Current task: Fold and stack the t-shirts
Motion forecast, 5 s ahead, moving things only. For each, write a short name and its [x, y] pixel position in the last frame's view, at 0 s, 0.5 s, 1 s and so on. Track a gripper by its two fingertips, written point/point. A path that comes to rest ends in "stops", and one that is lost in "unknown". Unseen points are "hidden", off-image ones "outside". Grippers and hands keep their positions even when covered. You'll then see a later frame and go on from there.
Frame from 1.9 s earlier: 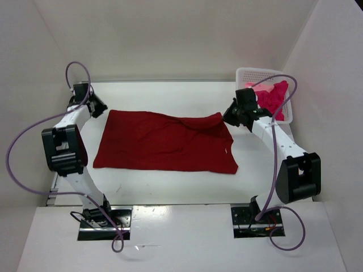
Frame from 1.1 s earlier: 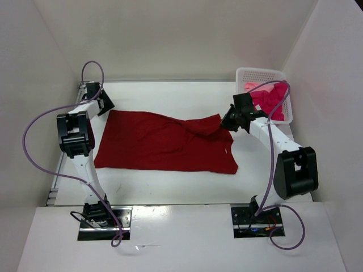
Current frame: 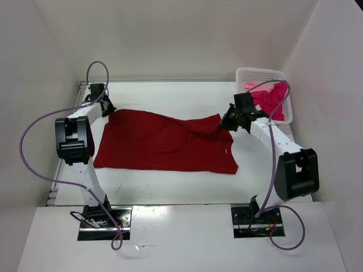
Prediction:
dark red t-shirt: [164, 143] [164, 143] [164, 146] [165, 149] stops
robot's left gripper: [111, 112]/[111, 112] [102, 100]/[102, 100] [103, 121]/[103, 121] [98, 119]/[98, 119] [90, 129]/[98, 124] [106, 128]/[110, 125] [101, 130]/[113, 124] [100, 127]/[110, 122] [104, 132]/[104, 132] [101, 137]/[106, 135] [101, 137]/[112, 132]
robot's right gripper: [219, 125]/[219, 125] [220, 114]/[220, 114] [227, 146]/[227, 146] [234, 146]/[234, 146] [237, 148]/[238, 149] [197, 162]/[197, 162] [192, 158]/[192, 158] [192, 159]/[192, 159] [193, 158]/[193, 158] [193, 158]/[194, 158] [190, 159]/[194, 159]

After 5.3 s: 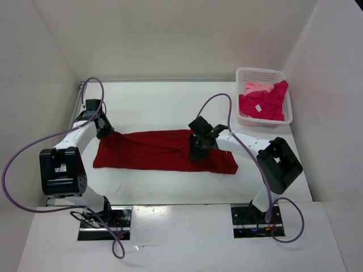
robot's left gripper: [105, 135]/[110, 132] [110, 143]/[112, 142] [100, 138]/[108, 134] [95, 142]/[102, 137] [102, 143]/[106, 139] [98, 142]/[102, 138] [102, 148]/[106, 145] [106, 142]/[106, 142] [102, 130]/[102, 130] [97, 133]/[106, 124] [126, 124]/[131, 121]
robot's right gripper: [190, 159]/[194, 159] [188, 159]/[195, 159] [195, 149]/[195, 149] [212, 132]/[213, 133] [215, 135]/[217, 136] [215, 135]/[216, 136] [214, 135]/[216, 136] [213, 135]/[217, 136] [220, 133]/[225, 136] [220, 134]/[228, 139] [218, 137]/[219, 138]

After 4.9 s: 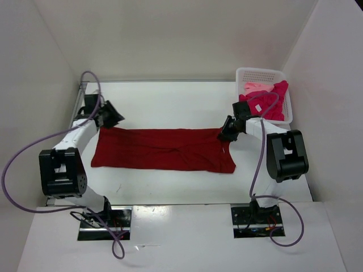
robot's left gripper: [118, 122]/[123, 118] [168, 145]/[170, 144] [187, 164]/[189, 163] [186, 166]/[192, 164] [194, 160]/[194, 160] [189, 155]/[194, 154] [173, 161]/[180, 159] [180, 147]/[183, 146] [128, 137]/[130, 135] [105, 138]/[107, 135] [96, 141]/[98, 138]
robot's right gripper: [218, 137]/[220, 139] [218, 128]/[223, 131] [223, 124]/[224, 124] [224, 136]/[225, 137] [222, 142]/[223, 143] [219, 142]/[221, 143] [217, 146]/[217, 146] [214, 149]/[214, 149] [202, 145]/[202, 145] stops

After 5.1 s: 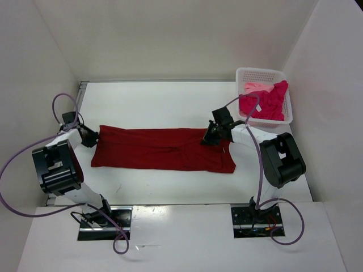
dark red t-shirt: [164, 149] [164, 149] [164, 149] [164, 149] [164, 148] [162, 145] [157, 139] [154, 135] stops
robot's left gripper: [97, 141]/[99, 138] [100, 141]/[102, 138] [100, 137]/[100, 137] [95, 139]/[95, 139] [92, 145]/[95, 142] [119, 131]/[121, 130] [129, 137]/[131, 135] [128, 128]/[130, 127] [126, 126]/[128, 125] [127, 126]/[130, 124] [130, 130]/[133, 128]
robot's right gripper: [200, 143]/[200, 143] [200, 143]/[200, 143] [200, 143]/[200, 143] [201, 139]/[201, 139] [204, 136]/[204, 136] [197, 128]/[197, 128] [165, 100]/[165, 100] [147, 83]/[151, 84] [177, 134]/[186, 136] [152, 159]/[161, 163] [146, 155]/[150, 158]

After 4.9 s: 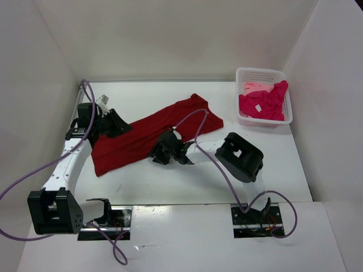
dark red t-shirt: [154, 135] [155, 135] [174, 142] [182, 145] [182, 145] [170, 139] [157, 132] [157, 132] [157, 132] [160, 134] [164, 136]
robot's left gripper: [129, 129]/[132, 128] [136, 129]/[139, 128] [146, 118]/[152, 116] [167, 115]/[177, 114] [179, 110]/[180, 110] [155, 104]/[155, 104] [134, 112]/[146, 105] [130, 150]/[134, 147] [139, 181]/[144, 176] [141, 189]/[146, 185] [144, 189]/[150, 185]
robot's right gripper: [147, 156]/[152, 159] [149, 155]/[149, 155] [183, 158]/[183, 158] [194, 161]/[198, 164] [194, 161]/[199, 163] [195, 158]/[200, 160] [184, 158]/[192, 161] [180, 178]/[188, 180] [178, 180]/[181, 181] [186, 179]/[186, 179] [194, 183]/[197, 184]

